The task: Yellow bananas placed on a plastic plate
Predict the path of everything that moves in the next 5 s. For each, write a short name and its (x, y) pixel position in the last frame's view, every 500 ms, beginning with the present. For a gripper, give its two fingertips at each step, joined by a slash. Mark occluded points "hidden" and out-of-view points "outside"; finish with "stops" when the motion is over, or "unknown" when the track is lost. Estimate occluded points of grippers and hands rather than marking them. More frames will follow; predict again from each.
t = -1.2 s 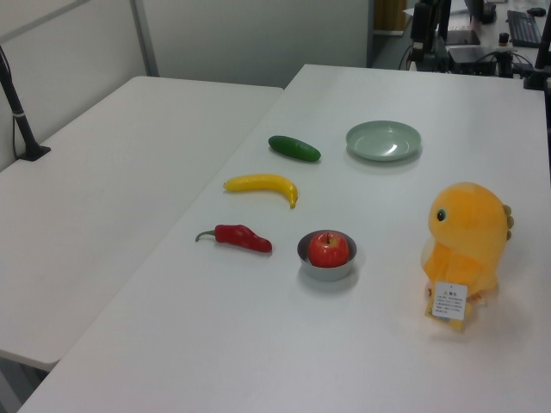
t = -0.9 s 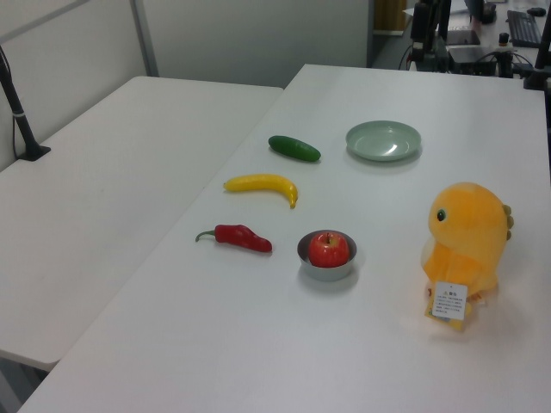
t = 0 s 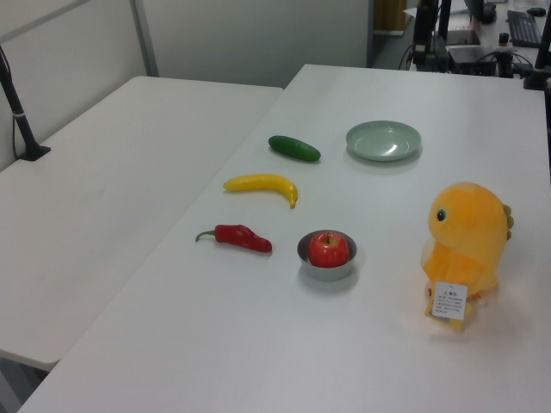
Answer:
yellow banana: (265, 185) (265, 185) (265, 185) (265, 185) (265, 185) (265, 185) (265, 185) (265, 185) (266, 185) (264, 175) (274, 144)
gripper: (423, 53)/(418, 64) (409, 70)/(407, 83) (380, 86)/(376, 101) (352, 93)/(347, 109) (314, 101)/(302, 117) (296, 129)/(283, 145) (284, 158)/(270, 175) (282, 166)/(269, 183) (279, 174)/(271, 186) (276, 175)/(272, 182) (286, 138)/(281, 144)

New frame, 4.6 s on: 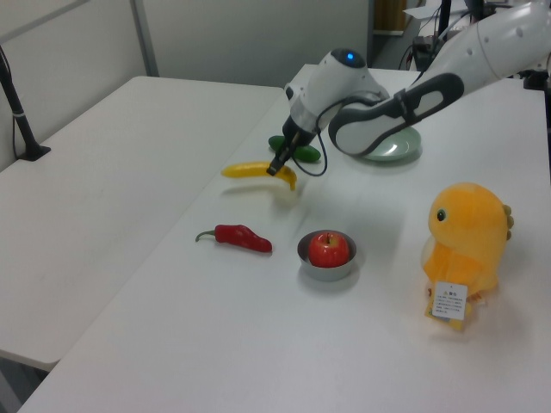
yellow banana: (263, 171) (279, 135) (318, 106) (360, 110) (384, 118) (388, 122) (390, 133) stops
gripper: (275, 166)/(271, 173) (292, 130)/(287, 136) (333, 99)/(327, 104) (377, 105)/(369, 109) (405, 112)/(397, 116) (403, 116)/(395, 121) (411, 111)/(389, 125) (410, 90)/(385, 103) (427, 40)/(399, 51) (435, 41)/(410, 51) (423, 50)/(411, 61)

